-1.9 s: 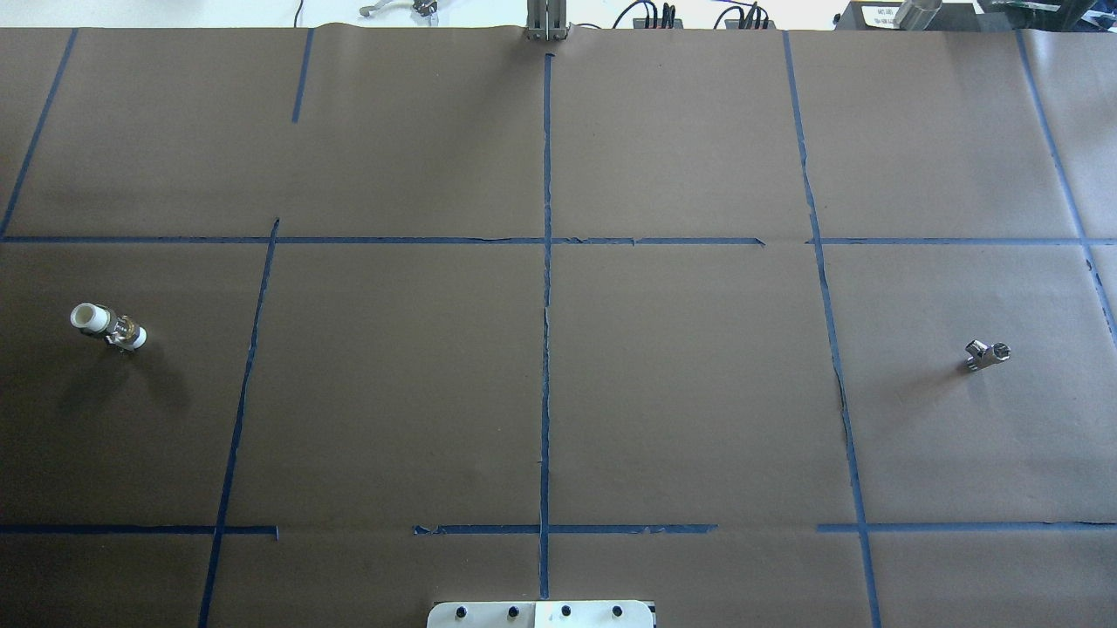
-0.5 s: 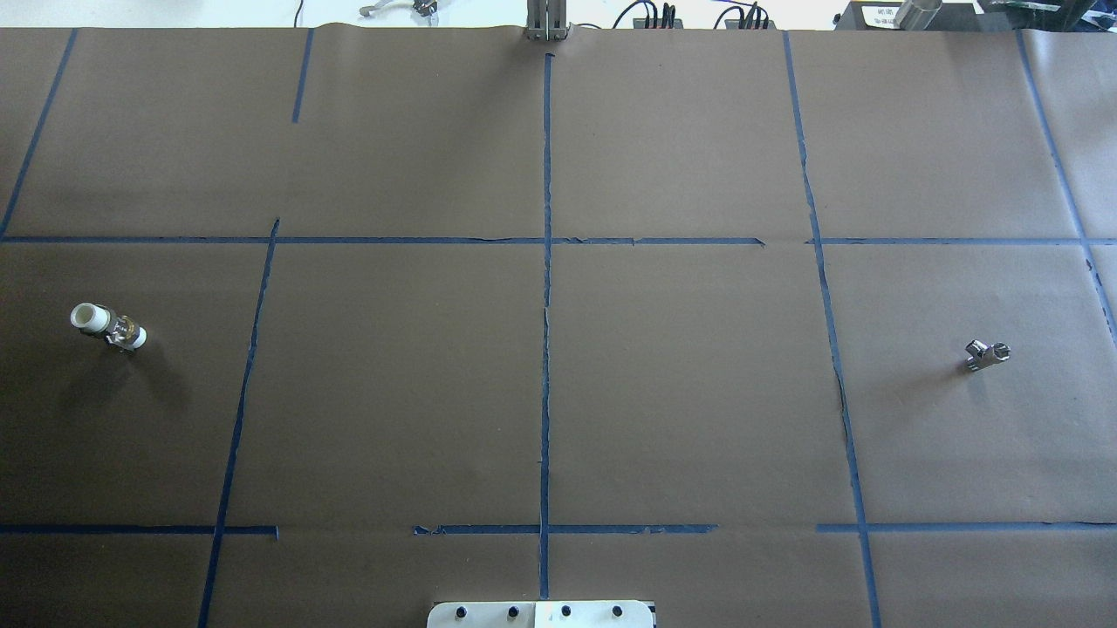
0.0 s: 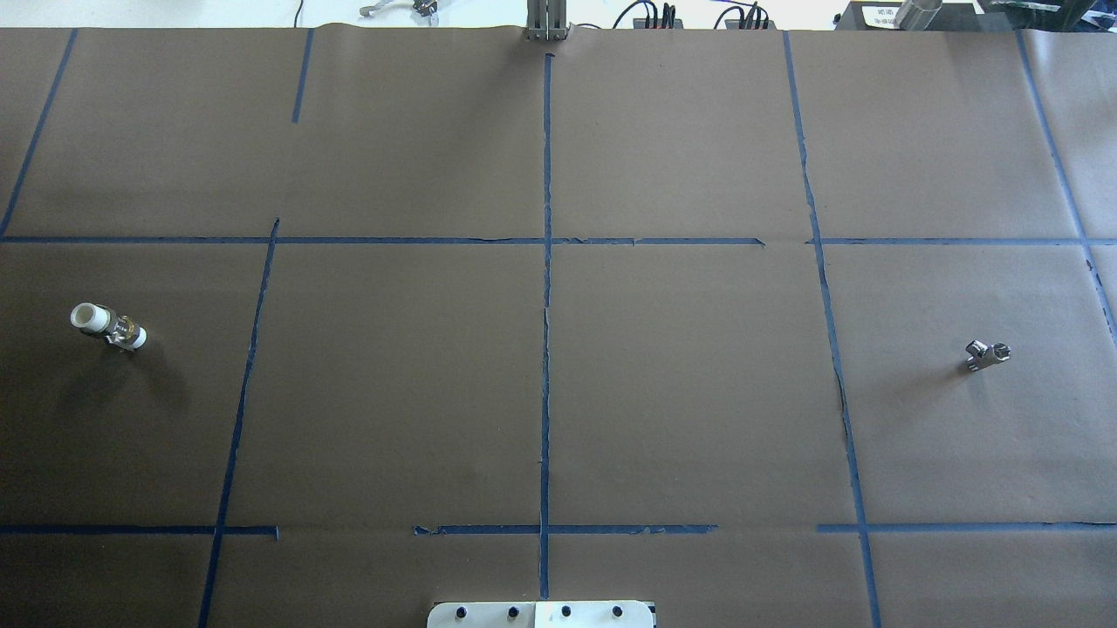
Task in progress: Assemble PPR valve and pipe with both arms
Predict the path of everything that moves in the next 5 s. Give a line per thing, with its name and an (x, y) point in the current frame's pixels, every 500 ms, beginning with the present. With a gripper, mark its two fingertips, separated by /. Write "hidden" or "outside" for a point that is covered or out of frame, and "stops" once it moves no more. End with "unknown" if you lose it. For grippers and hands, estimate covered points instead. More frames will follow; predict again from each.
white PPR valve with metal body: (108, 326) (108, 326) (108, 326) (108, 326) (108, 326) (108, 326) (195, 319) (295, 311) (397, 305) (506, 313) (536, 325)
robot's left gripper: outside outside/(23, 319) (17, 303)/(87, 306) (42, 302)/(111, 304) (53, 314)/(120, 317) (71, 320)/(117, 323) (90, 317)/(116, 319) (174, 270)/(200, 270) (369, 300)/(395, 297) (491, 308)/(517, 305) (519, 324)/(546, 320)

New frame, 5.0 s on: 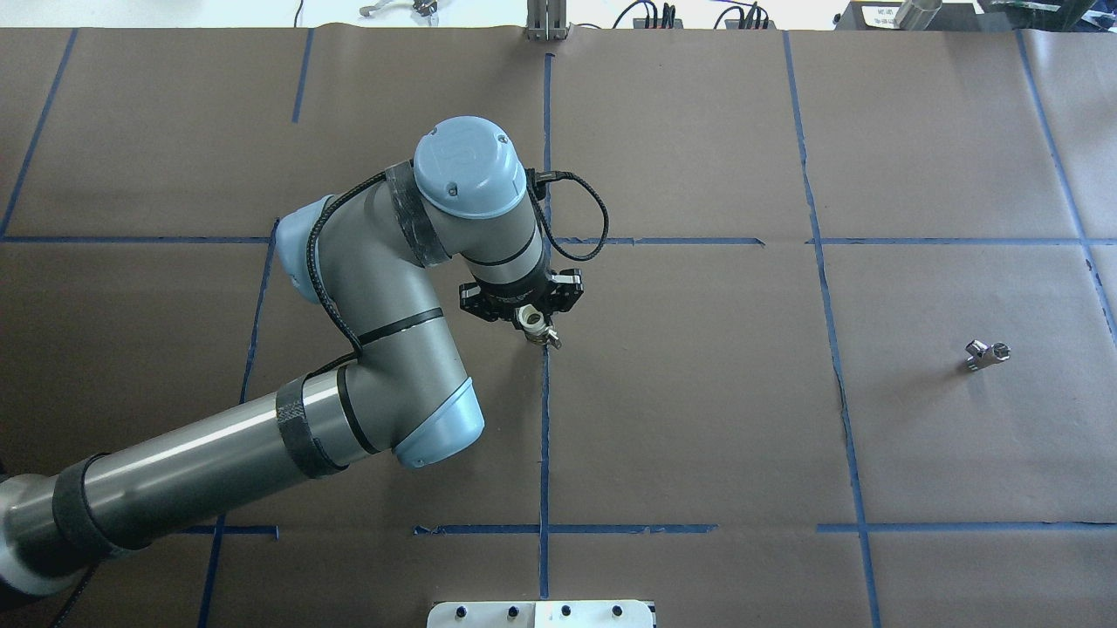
robot's left gripper: (519, 323)/(545, 319) (522, 331)/(548, 328) (525, 336)/(551, 333) (525, 338)/(556, 335) (510, 337)/(573, 331) (511, 330)/(581, 323) (455, 318)/(526, 309) (420, 315)/(492, 305) stops
robot's right gripper: outside outside outside outside outside outside (1051, 338)/(1113, 333) (996, 361)/(1057, 347) (981, 370)/(1037, 355) (961, 364)/(1012, 349) (969, 363)/(999, 355)

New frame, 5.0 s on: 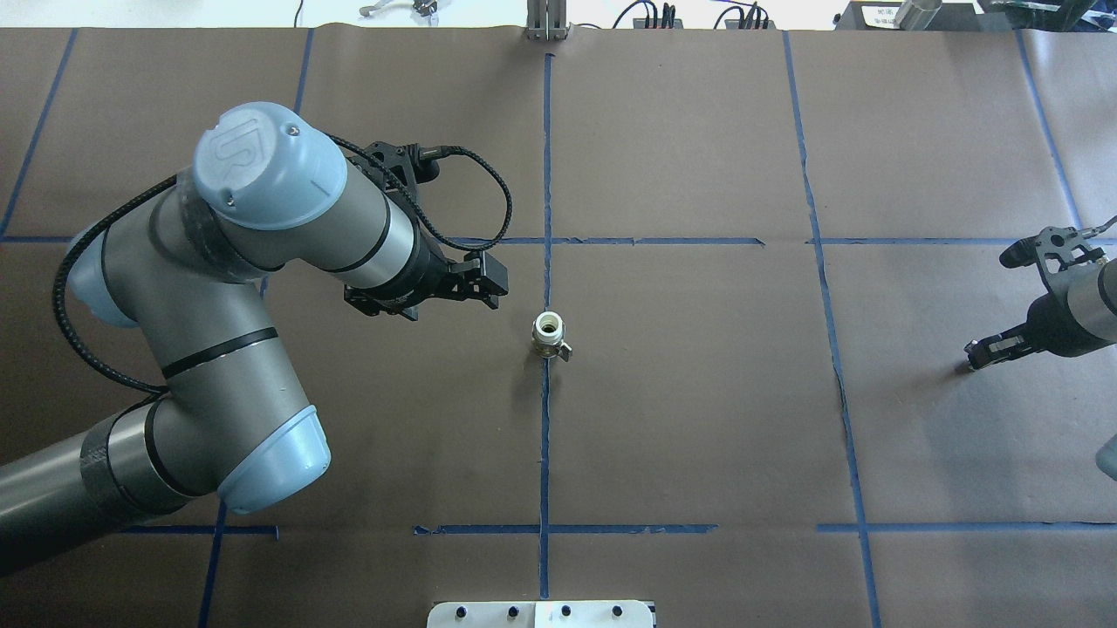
small chrome pipe fitting: (986, 356) (976, 346) (866, 296) (690, 291) (573, 298) (554, 315) stops
robot's left gripper: (419, 312)/(492, 302) (418, 310)/(492, 299) (373, 315)/(448, 303) (307, 331)/(381, 323) (278, 342)/(352, 336) stops
robot's right gripper: (968, 363)/(999, 354) (964, 355)/(983, 350) (859, 305)/(880, 306) (676, 293)/(699, 300) (560, 296)/(583, 306) (545, 314)/(567, 323) (542, 320)/(564, 330) stops

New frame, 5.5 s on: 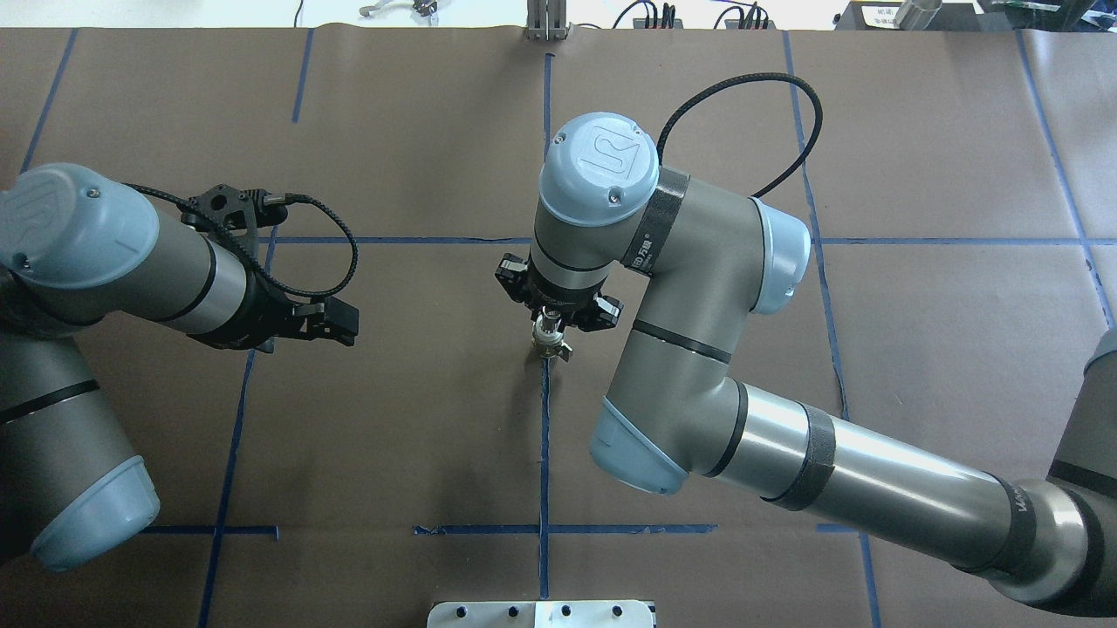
robot's left gripper: (276, 344)/(349, 338) (276, 344)/(349, 338) (275, 344)/(349, 337) (275, 344)/(348, 337) (272, 345)/(346, 338) (257, 349)/(331, 342) (185, 345)/(260, 351) (47, 322)/(123, 340) outside outside outside
robot's right gripper: (539, 317)/(560, 326) (541, 319)/(562, 328) (541, 320)/(563, 329) (526, 312)/(582, 335) (526, 300)/(595, 328) (661, 290)/(735, 318) (887, 262)/(966, 271) outside outside outside outside

